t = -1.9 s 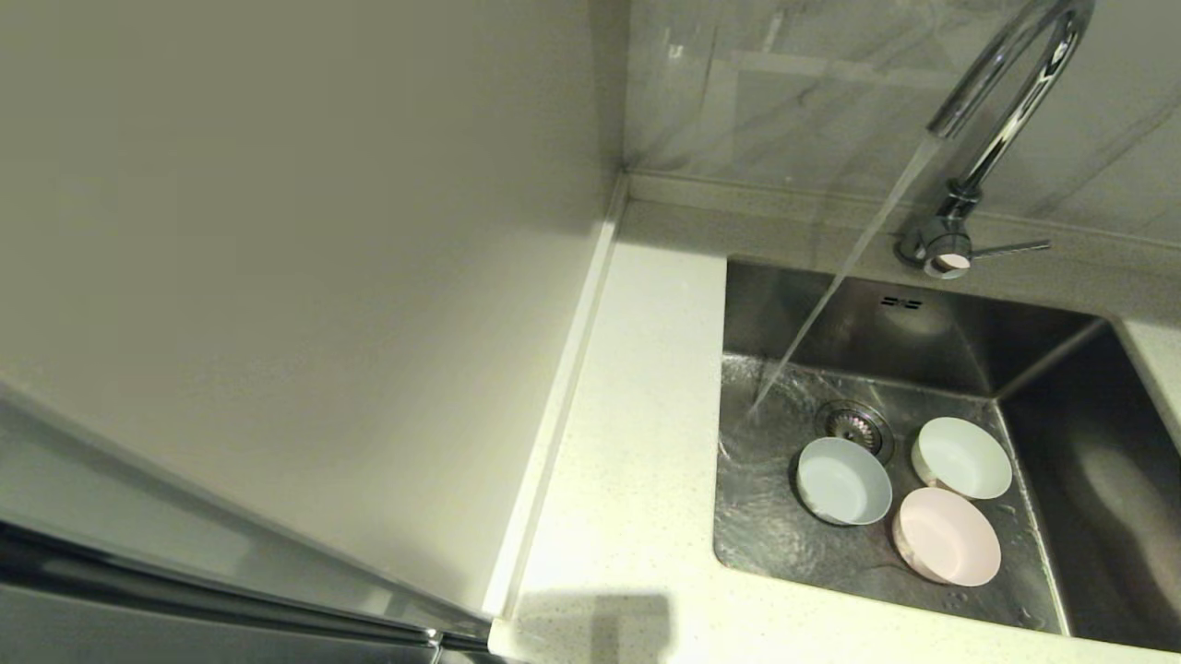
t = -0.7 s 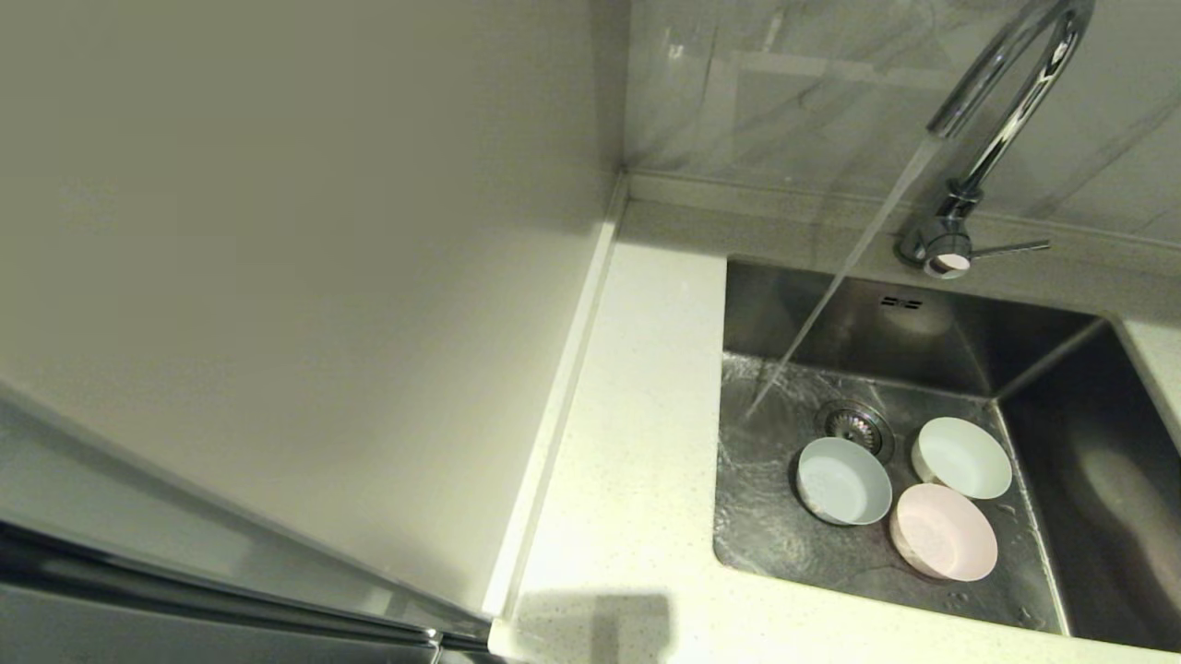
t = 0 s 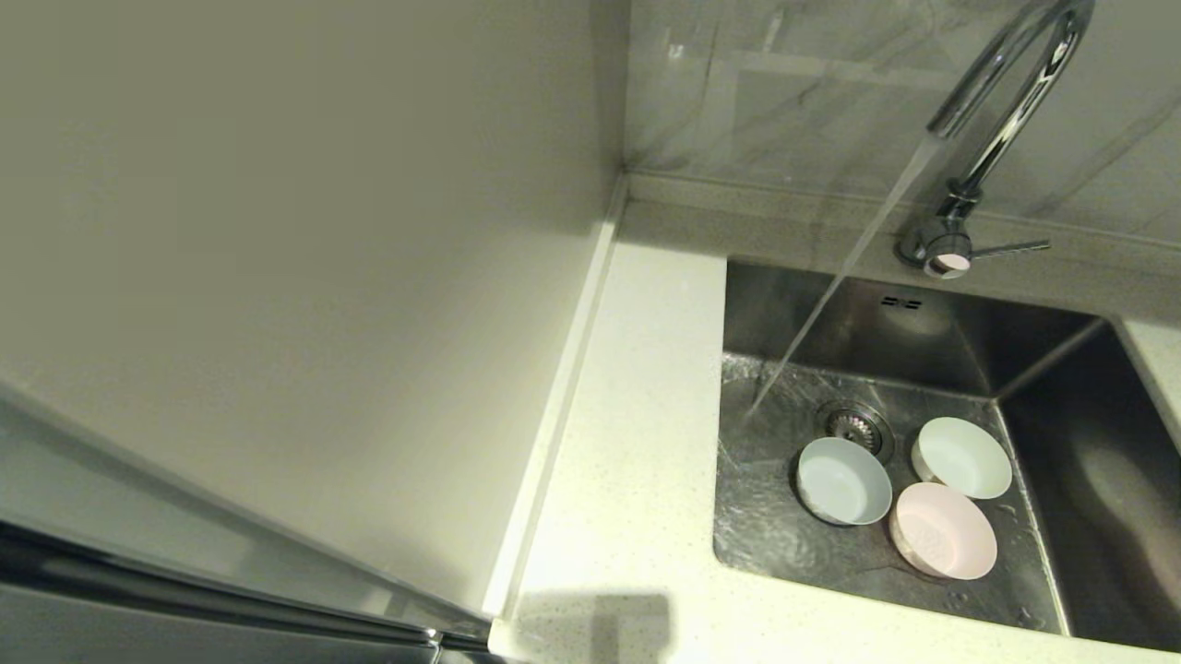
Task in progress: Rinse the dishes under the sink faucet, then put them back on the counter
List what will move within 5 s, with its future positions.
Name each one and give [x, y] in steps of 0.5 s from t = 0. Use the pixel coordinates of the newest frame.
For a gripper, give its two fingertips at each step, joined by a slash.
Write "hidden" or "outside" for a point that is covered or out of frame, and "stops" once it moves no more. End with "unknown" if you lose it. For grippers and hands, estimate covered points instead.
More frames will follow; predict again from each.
robot's right gripper: outside outside outside outside outside outside [1166, 376]/[1167, 378] [1112, 301]/[1113, 304] [1076, 272]/[1076, 274] [1074, 254]/[1073, 256] [1046, 258]/[1046, 260]

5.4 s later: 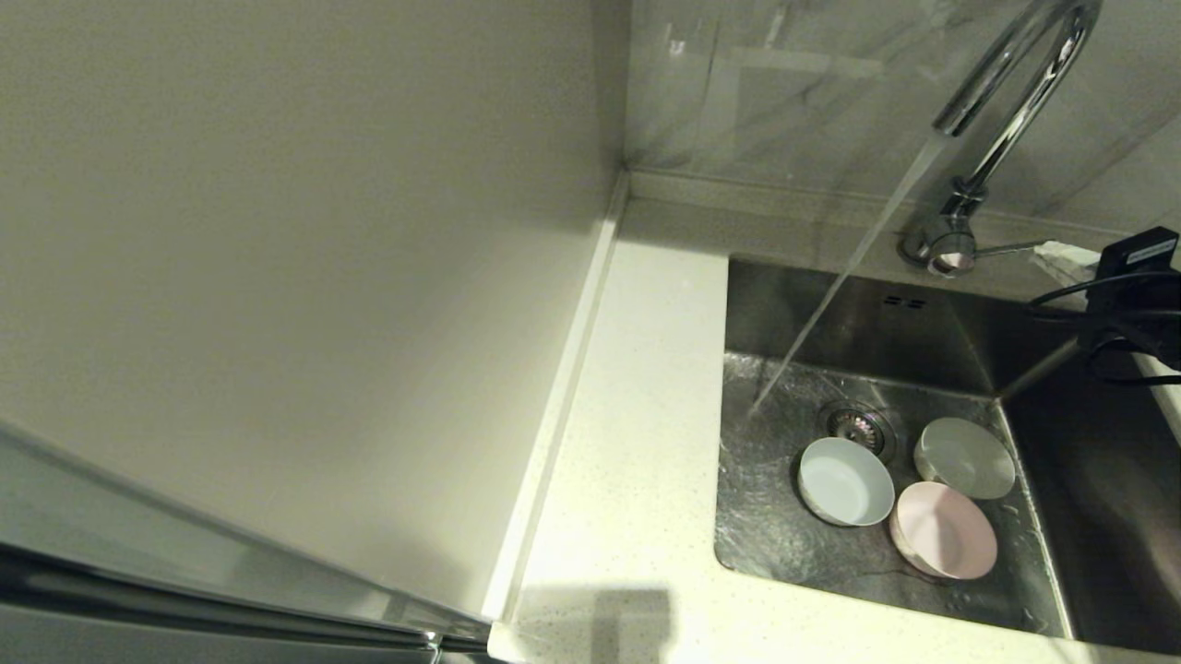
robot's right gripper: [1040, 259]/[1039, 261] [1043, 259]/[1043, 261] [1039, 255]/[1038, 257] [1035, 251]/[1035, 253] [1025, 247]/[1024, 248] [1025, 235]/[1025, 237] [1094, 188]/[1093, 190] [1124, 302]/[1125, 304] [1154, 601]/[1157, 601] outside outside

